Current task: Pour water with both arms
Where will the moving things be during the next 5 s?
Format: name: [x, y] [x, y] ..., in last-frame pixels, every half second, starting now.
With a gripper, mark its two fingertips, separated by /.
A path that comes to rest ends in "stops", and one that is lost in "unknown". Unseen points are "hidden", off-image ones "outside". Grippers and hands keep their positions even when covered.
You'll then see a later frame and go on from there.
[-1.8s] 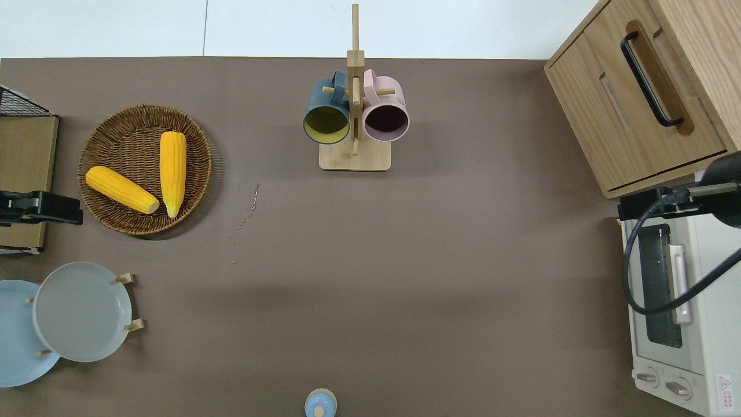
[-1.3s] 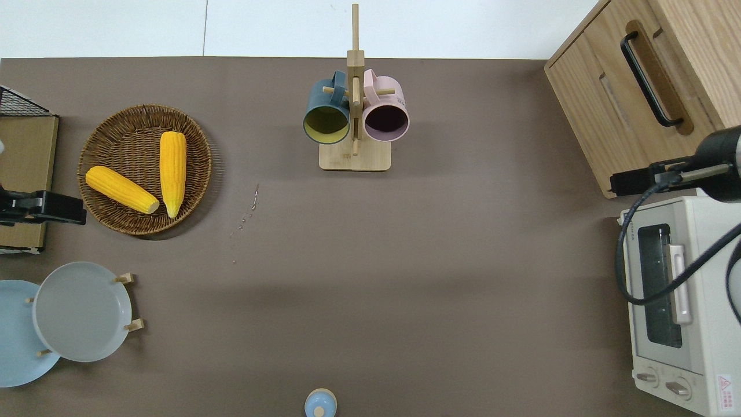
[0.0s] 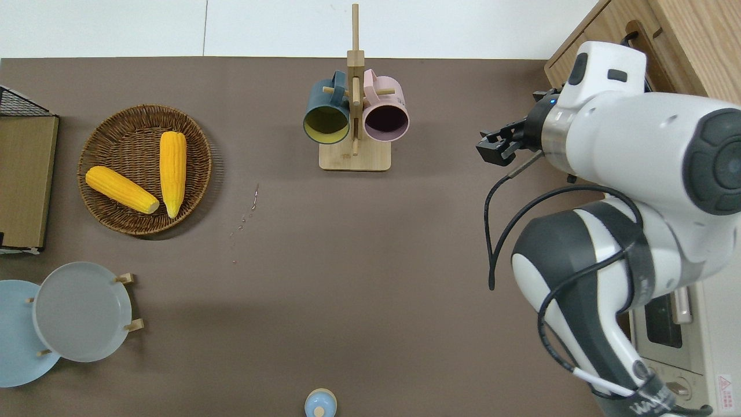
right gripper: [535, 95]/[563, 104] [502, 104]/[531, 111] [474, 113]/[501, 117] [446, 110]/[473, 113] [425, 111]/[453, 114] [408, 114]/[435, 116] [397, 116]/[425, 118] [391, 119]/[418, 120] [392, 117]/[416, 118] stops

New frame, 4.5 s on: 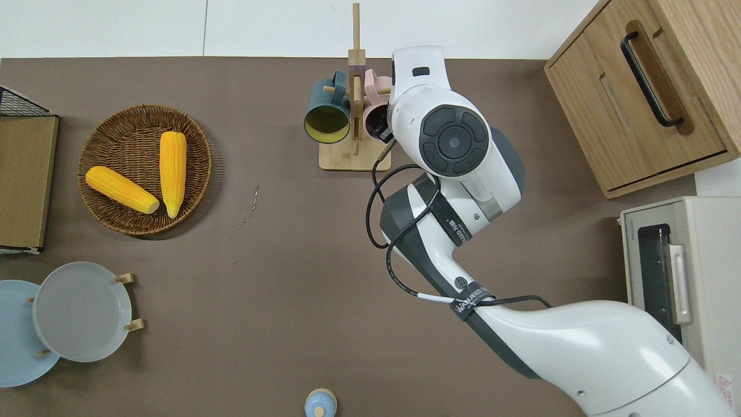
pink mug: [386, 109] [386, 109] [386, 110] [387, 110] [387, 109] [387, 108] [390, 106] [393, 106] [397, 109] [403, 112] [423, 113]
right gripper: [395, 117]/[412, 118] [397, 117]/[411, 118] [399, 116]/[409, 117] [401, 116]/[408, 117] [401, 115]/[408, 116] [401, 114]/[408, 115] [404, 112]/[411, 113] [407, 112]/[414, 113] [411, 115]/[418, 116] [417, 118]/[424, 119] [438, 118]/[445, 120]

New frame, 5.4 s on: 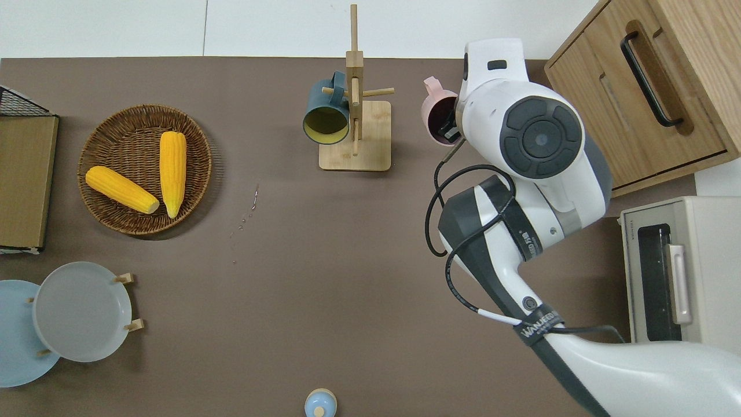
pink mug: [445, 115] [480, 133] [482, 157] [421, 184] [356, 207] [311, 233] [289, 233] [280, 229] [274, 228] stops
white water bottle: hidden hidden hidden hidden hidden [7, 263] [28, 255] [61, 257] [78, 259] [83, 259] [86, 259]
left gripper: outside outside outside outside outside outside [60, 257]/[45, 262] [97, 265]/[79, 265] [115, 267]/[96, 266] [119, 266]/[100, 266] [122, 266]/[104, 266]
right gripper: [460, 120]/[467, 122] [495, 138]/[503, 140] [498, 163]/[506, 166] [437, 190]/[445, 193] [372, 209]/[380, 211] [326, 234]/[334, 235] [302, 233]/[310, 234] [292, 230]/[300, 231] [287, 230]/[295, 231] [284, 227]/[293, 228] [280, 226]/[295, 228]

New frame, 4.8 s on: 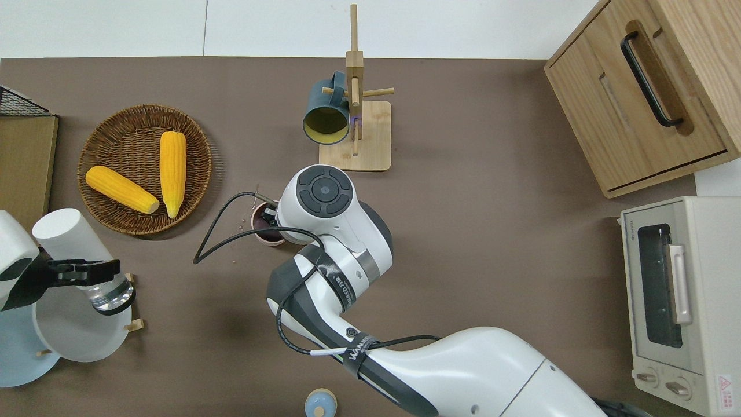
white water bottle: [83, 259] [91, 257] [103, 256] [122, 248] [148, 245] [181, 248] [219, 258] [237, 266] [246, 270] stops
left gripper: [119, 266]/[101, 266] [127, 264]/[108, 264] [137, 263]/[120, 263] [156, 256]/[139, 256] [179, 256]/[165, 251] [210, 262]/[198, 253] [245, 273]/[236, 262] [263, 281]/[253, 270] [271, 284]/[261, 274] stops
right gripper: [284, 226]/[293, 227] [275, 226]/[298, 230] [275, 223]/[300, 227] [284, 213]/[308, 219] [347, 199]/[371, 206] [456, 178]/[481, 188] [614, 156]/[637, 168] outside outside outside outside

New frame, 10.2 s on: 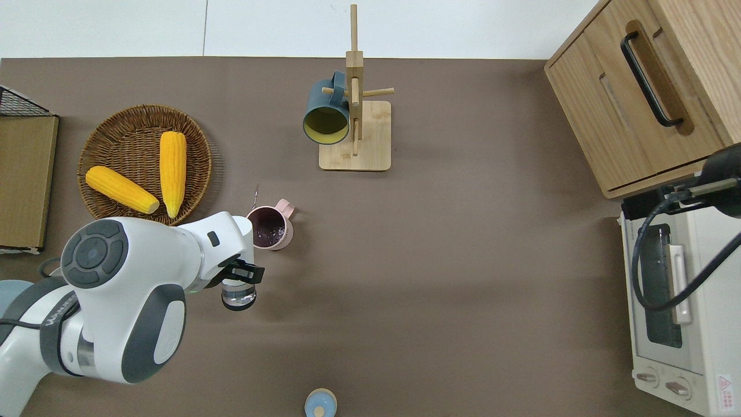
white water bottle: [237, 262] [234, 262] [209, 255] [142, 215] [70, 169] [12, 133] hidden hidden hidden hidden hidden
left gripper: [263, 275]/[254, 266] [260, 275]/[250, 265] [240, 267]/[228, 257] outside outside outside outside outside outside outside outside

